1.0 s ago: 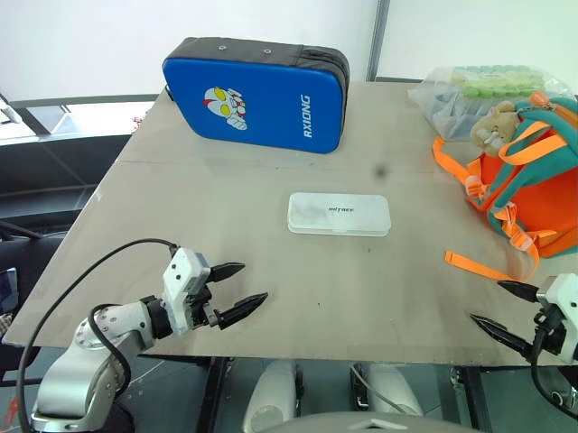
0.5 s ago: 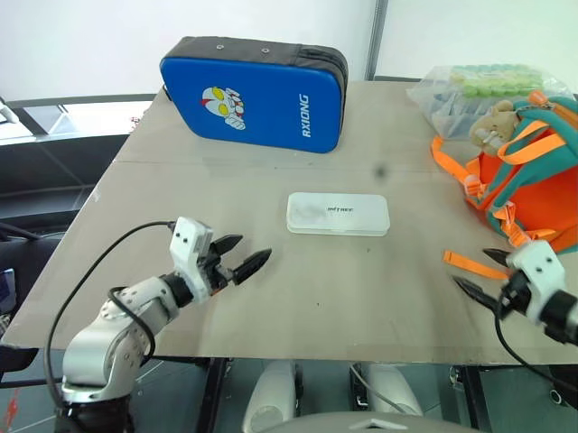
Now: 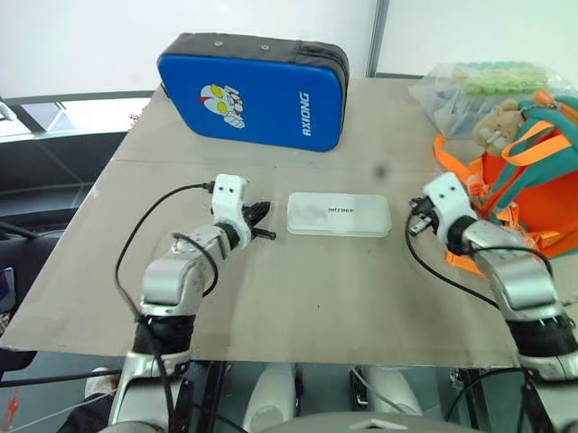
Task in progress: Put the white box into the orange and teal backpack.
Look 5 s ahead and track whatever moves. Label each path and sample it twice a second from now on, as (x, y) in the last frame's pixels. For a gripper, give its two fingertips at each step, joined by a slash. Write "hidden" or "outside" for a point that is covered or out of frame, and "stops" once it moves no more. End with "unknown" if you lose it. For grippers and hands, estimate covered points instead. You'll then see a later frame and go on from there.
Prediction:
white plastic box: (339, 214) (334, 227) (342, 236) (348, 242) (323, 239) (329, 228) (341, 208) (311, 183) (253, 120) (236, 133) (270, 140)
orange and teal backpack: (533, 179) (533, 179) (533, 179) (533, 179) (533, 179) (533, 179) (533, 179) (529, 162) (415, 122) (388, 159) (391, 169)
beige plush keychain: (495, 129) (495, 129) (495, 129) (495, 129) (495, 129) (495, 129) (495, 129) (491, 106) (372, 62) (331, 150) (336, 170)
left gripper: (270, 203)/(265, 206) (289, 220)/(284, 218) (297, 231)/(291, 232) (308, 240)/(303, 244) (315, 237)/(310, 241) (319, 226)/(313, 230) (331, 207)/(326, 212) (304, 182)/(300, 189) (247, 122)/(244, 131) (230, 136)/(227, 145) (265, 149)/(260, 157)
right gripper: (412, 213)/(413, 201) (383, 232)/(385, 224) (389, 233)/(392, 226) (394, 235)/(396, 228) (371, 238)/(374, 231) (413, 226)/(441, 207) (496, 181)/(533, 180) (488, 137)/(508, 128) (392, 57)/(405, 61) (356, 167)/(368, 163) (364, 183)/(376, 178)

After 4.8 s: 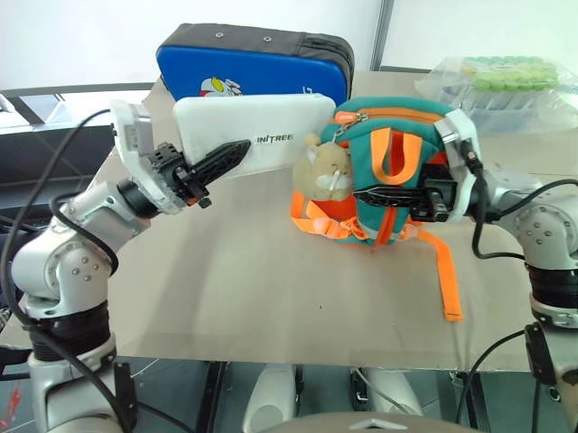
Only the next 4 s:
white plastic box: (255, 134) (296, 151) hidden hidden hidden hidden hidden hidden hidden
orange and teal backpack: (383, 170) (405, 168) (405, 179) (400, 186) (396, 180) (399, 180) (404, 174) (409, 165) (412, 157)
beige plush keychain: (323, 170) (357, 172) (342, 188) (320, 178) (328, 136) (334, 133) (325, 150) (316, 171) (303, 187)
left gripper: (251, 141)/(247, 150) (294, 166)/(287, 170) (339, 178)/(333, 174) (345, 191)/(336, 174) (331, 171)/(313, 158) (333, 140)/(322, 143) (322, 146)/(317, 153) (311, 167)/(307, 174) (297, 183)/(294, 190)
right gripper: (353, 194)/(365, 188) (384, 164)/(397, 162) (377, 185)/(389, 181) (370, 198)/(382, 193) (366, 192)/(379, 189) (365, 196)/(378, 192) (382, 176)/(394, 173) (407, 143)/(419, 141) (425, 120)/(438, 120)

